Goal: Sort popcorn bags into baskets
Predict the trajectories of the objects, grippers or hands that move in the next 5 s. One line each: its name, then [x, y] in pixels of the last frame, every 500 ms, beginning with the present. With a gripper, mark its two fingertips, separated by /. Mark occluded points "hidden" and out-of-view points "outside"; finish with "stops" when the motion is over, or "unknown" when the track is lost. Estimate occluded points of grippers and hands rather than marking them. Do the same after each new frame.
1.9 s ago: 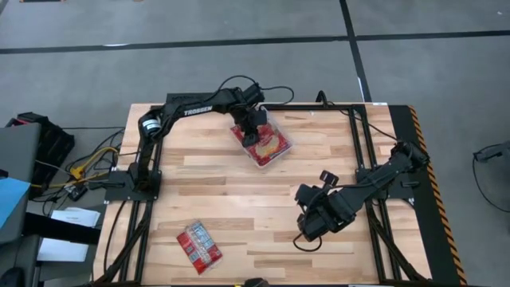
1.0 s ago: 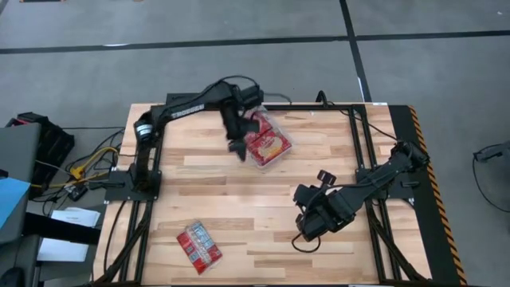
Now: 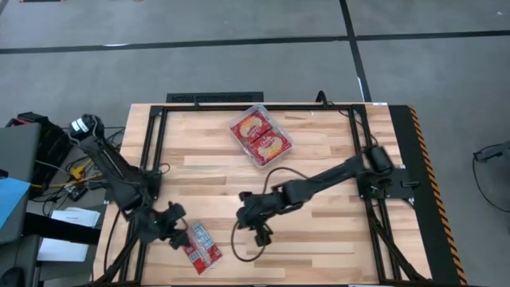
red popcorn bag in clear wrapper: [199, 248] [199, 248] [207, 242] [215, 237] [221, 232] [224, 231] [225, 230] [226, 231] [227, 234] [225, 230] [222, 226]
robot's left gripper: [184, 240]/[191, 246] [167, 252]/[173, 259] [171, 263]/[176, 270] [181, 258]/[184, 266] [202, 236]/[206, 247] [208, 209]/[210, 223] [214, 214]/[215, 228] [215, 220]/[214, 234] [213, 224]/[212, 237] [216, 226]/[215, 238] [215, 231]/[215, 233]
robot's right gripper: [240, 230]/[240, 230] [207, 247]/[206, 247] [203, 254]/[203, 254] [227, 226]/[227, 226] [231, 218]/[231, 217] [230, 243]/[230, 243] [228, 248]/[228, 248] [227, 242]/[227, 241] [231, 255]/[232, 255] [228, 240]/[228, 239] [234, 243]/[234, 242]

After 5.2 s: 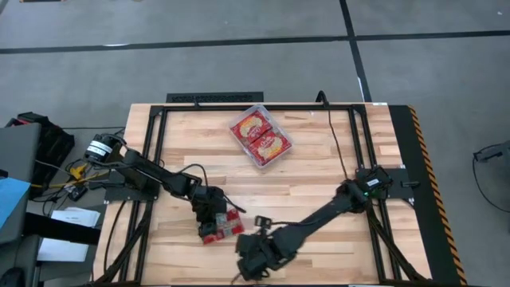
red popcorn bag in clear wrapper: [222, 226] [241, 166] [251, 116] [253, 122] [252, 125] stops
robot's left gripper: [217, 233]/[217, 233] [237, 174]/[237, 175] [250, 125]/[250, 125] [252, 127]/[253, 127] [252, 126]/[255, 130] [242, 104]/[249, 111] [233, 99]/[227, 110] [195, 146]/[172, 155] [194, 176]/[172, 183] [209, 196]/[187, 200] [243, 216]/[215, 218]
robot's right gripper: [247, 245]/[247, 245] [279, 234]/[279, 233] [286, 240]/[286, 238] [285, 239]/[286, 238] [283, 237]/[284, 235] [280, 227]/[280, 226] [323, 129]/[323, 128] [335, 141]/[335, 140] [359, 127]/[359, 127] [342, 144]/[342, 144] [333, 153]/[333, 153]

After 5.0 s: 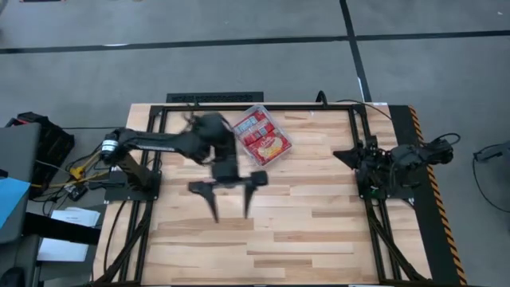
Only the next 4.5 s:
robot's left gripper: [243, 216]/[215, 218] [160, 215]/[135, 236] [145, 171]/[127, 190] [145, 201]/[125, 216] [161, 212]/[141, 225] [189, 192]/[178, 209] [191, 195]/[181, 212] stops
robot's right gripper: [333, 153]/[333, 153] [332, 153]/[332, 153] [347, 135]/[347, 135] [336, 153]/[336, 152] [322, 162]/[322, 160] [321, 167]/[321, 165] stops

